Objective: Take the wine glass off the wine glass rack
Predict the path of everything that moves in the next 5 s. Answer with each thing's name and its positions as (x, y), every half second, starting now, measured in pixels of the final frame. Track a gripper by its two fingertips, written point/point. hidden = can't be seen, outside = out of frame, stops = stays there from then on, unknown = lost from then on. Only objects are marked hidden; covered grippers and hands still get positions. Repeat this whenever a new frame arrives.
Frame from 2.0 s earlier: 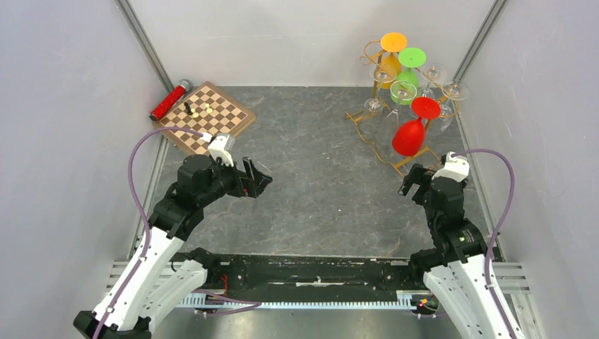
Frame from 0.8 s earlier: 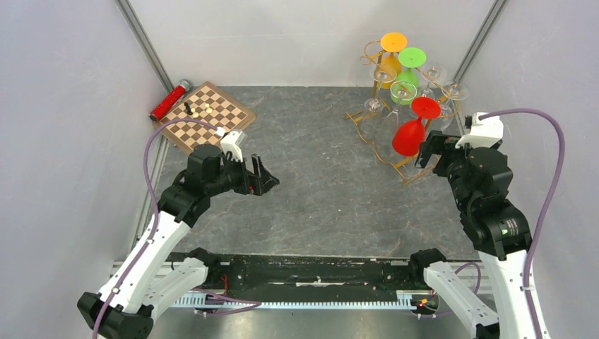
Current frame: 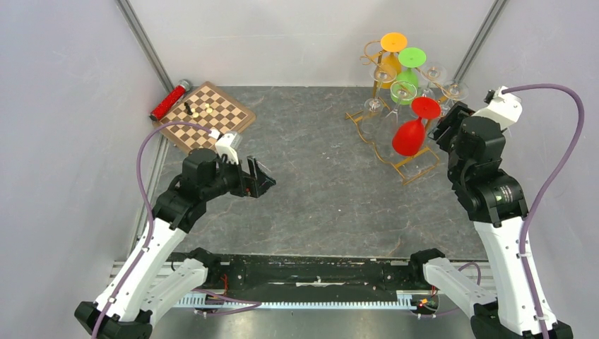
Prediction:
clear champagne flute: (375, 98) (375, 98) (375, 98) (375, 98) (375, 99) (373, 99) (370, 98) (358, 96) (347, 97) stops
gold wire glass rack: (402, 117) (402, 117) (402, 117) (402, 117) (402, 117) (401, 117) (398, 115) (387, 112) (377, 110) stops
robot's right gripper: (443, 119)/(465, 130) (464, 113)/(479, 125) (459, 113)/(473, 125) (453, 108)/(464, 119) (453, 109)/(457, 113) (454, 110)/(456, 112) (450, 106)/(451, 108) (436, 101)/(437, 103) (424, 100)/(425, 102) (418, 100)/(419, 101) (419, 98)/(420, 100)

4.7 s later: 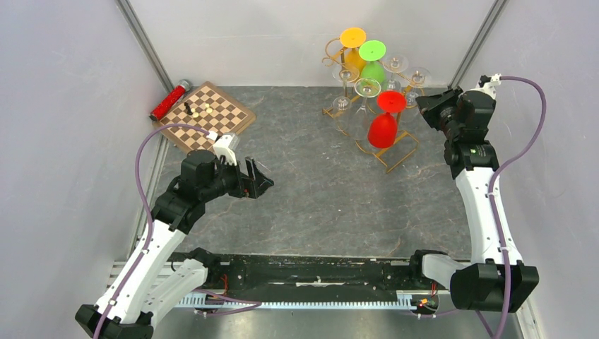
robot's left gripper: (252, 179)/(271, 182) (252, 179)/(271, 181) (252, 179)/(271, 182) (252, 179)/(271, 181) (252, 179)/(272, 182) (266, 166)/(283, 168) (305, 146)/(319, 143) (335, 102)/(346, 93) (338, 92)/(347, 80) (338, 72)/(343, 61) (342, 69)/(347, 59)
robot's right gripper: (418, 99)/(419, 100) (420, 98)/(421, 99) (416, 96)/(421, 102) (418, 98)/(427, 108) (428, 101)/(441, 114) (424, 122)/(443, 130) (391, 170)/(406, 170) (379, 180)/(393, 175) (366, 177)/(379, 169) (341, 197)/(349, 185) (340, 199)/(348, 186)

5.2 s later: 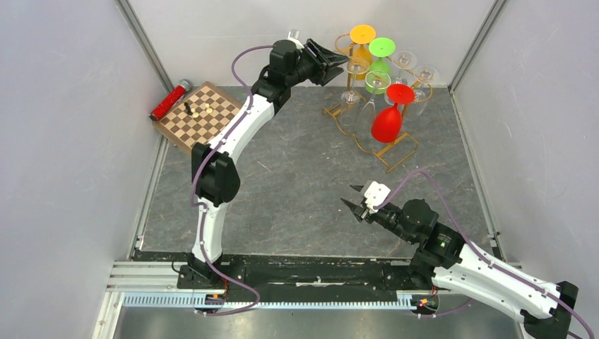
clear champagne flute: (351, 92) (351, 92) (351, 92) (352, 91) (353, 90) (352, 90) (349, 90) (347, 90) (343, 93) (332, 115) (317, 142)
robot's left gripper: (344, 68)/(348, 59) (349, 67)/(351, 61) (350, 65)/(351, 63) (350, 64)/(350, 64) (350, 64)/(350, 64) (349, 64)/(349, 64) (349, 63)/(349, 63) (347, 61)/(347, 61) (343, 65)/(343, 65) (332, 80)/(332, 80) (314, 121)/(314, 121)
robot's right gripper: (340, 198)/(348, 186) (341, 199)/(348, 188) (340, 199)/(348, 188) (340, 199)/(347, 188) (339, 200)/(347, 188) (338, 201)/(346, 189) (338, 200)/(346, 189) (338, 201)/(346, 190) (340, 198)/(351, 184) (344, 191)/(363, 172) (352, 187)/(373, 172)

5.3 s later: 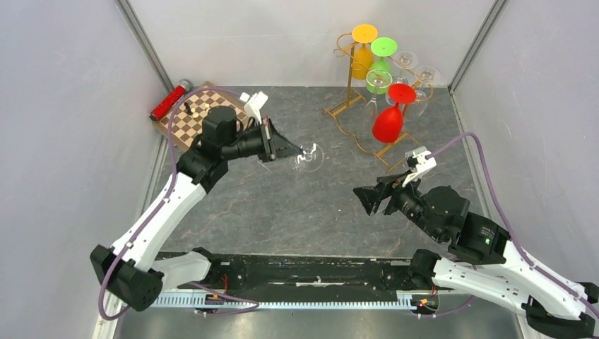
clear champagne flute: (309, 157) (310, 200) (315, 228) (316, 219) (316, 204) (317, 197) (314, 191) (312, 190) (322, 193) (334, 190) (336, 186)
robot's left gripper: (302, 150)/(302, 150) (300, 191)/(300, 191) (309, 219)/(309, 219) (317, 241)/(317, 241) (324, 244)/(324, 244) (327, 246)/(327, 246) (328, 245)/(328, 245) (328, 247)/(328, 247) (317, 232)/(322, 249) (312, 218)/(319, 233) (302, 189)/(311, 200)
robot's right gripper: (353, 187)/(375, 178) (344, 190)/(364, 185) (332, 202)/(349, 197) (323, 214)/(338, 209) (318, 225)/(332, 221) (313, 228)/(323, 225) (314, 227)/(317, 226) (314, 224)/(314, 224) (324, 228)/(325, 227) (343, 216)/(343, 215) (351, 204)/(352, 203)

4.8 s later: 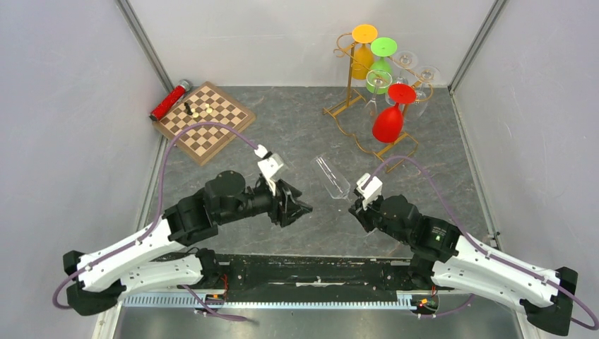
clear champagne flute: (337, 184) (335, 187) (333, 189) (328, 188) (327, 186) (324, 186) (322, 186) (319, 184) (300, 170) (273, 157) (245, 152)
robot's left gripper: (303, 195)/(311, 207) (293, 174)/(303, 180) (291, 169)/(299, 170) (292, 173)/(299, 173) (293, 176)/(298, 176) (296, 177)/(297, 177) (297, 178)/(297, 178) (294, 178)/(294, 178) (281, 161)/(281, 161) (257, 144)/(257, 144) (226, 140)/(226, 140)
robot's right gripper: (349, 208)/(350, 207) (356, 201)/(356, 200) (357, 197)/(357, 196) (354, 193)/(354, 192) (352, 191)/(352, 191) (348, 191)/(348, 190) (347, 192)/(348, 190) (344, 192)/(350, 180) (355, 189)/(369, 172) (359, 192)/(375, 176) (355, 198)/(370, 181)

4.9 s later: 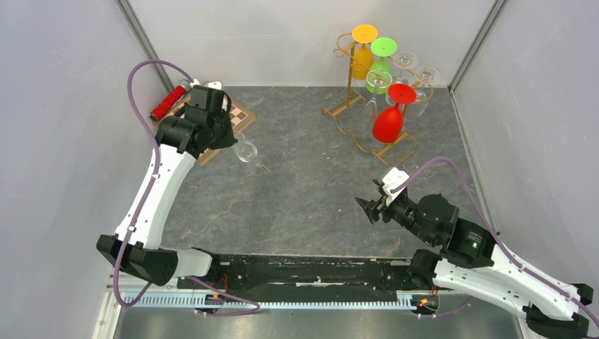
clear champagne flute: (247, 152) (233, 155) stops
robot's left gripper: (230, 140)/(230, 140) (218, 142)/(218, 142) (216, 140)/(216, 140) (215, 141)/(220, 139) (212, 127)/(220, 125) (238, 122)/(246, 121) (297, 127)/(305, 128) (344, 113)/(350, 111) (366, 104)/(370, 100) (375, 86)/(378, 83) (376, 85)/(379, 82)
robot's right gripper: (355, 197)/(370, 180) (354, 200)/(369, 183) (353, 201)/(369, 183) (353, 201)/(369, 182) (356, 195)/(378, 175) (372, 166)/(401, 152) (396, 146)/(431, 138) (413, 149)/(449, 142) (417, 154)/(453, 148) (424, 157)/(459, 152) (422, 159)/(458, 153)

